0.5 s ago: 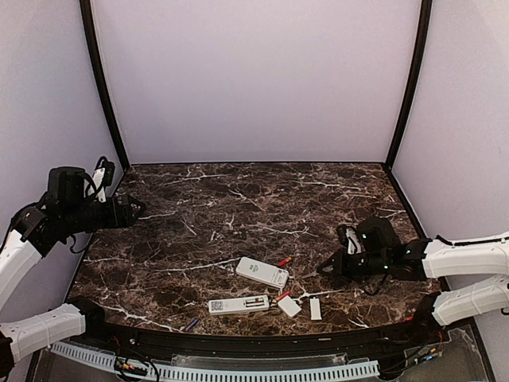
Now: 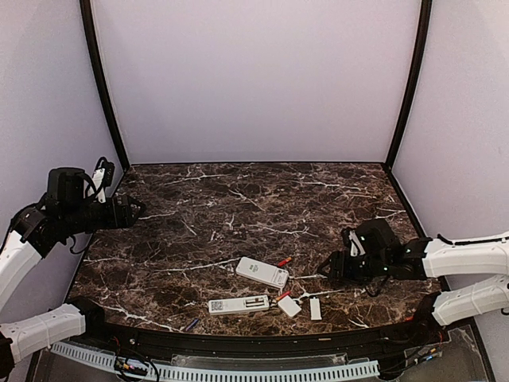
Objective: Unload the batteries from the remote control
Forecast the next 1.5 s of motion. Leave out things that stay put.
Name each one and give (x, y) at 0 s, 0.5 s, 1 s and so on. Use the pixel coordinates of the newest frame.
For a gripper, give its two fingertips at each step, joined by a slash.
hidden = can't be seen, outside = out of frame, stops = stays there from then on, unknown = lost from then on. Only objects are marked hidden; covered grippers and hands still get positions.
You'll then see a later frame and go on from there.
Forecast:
robot's left gripper: (123, 209)/(144, 207) (124, 209)/(145, 207) (145, 207)/(165, 201) (127, 191)/(144, 180)
robot's right gripper: (319, 269)/(335, 274) (323, 264)/(352, 269) (323, 242)/(350, 247) (376, 188)/(397, 201)

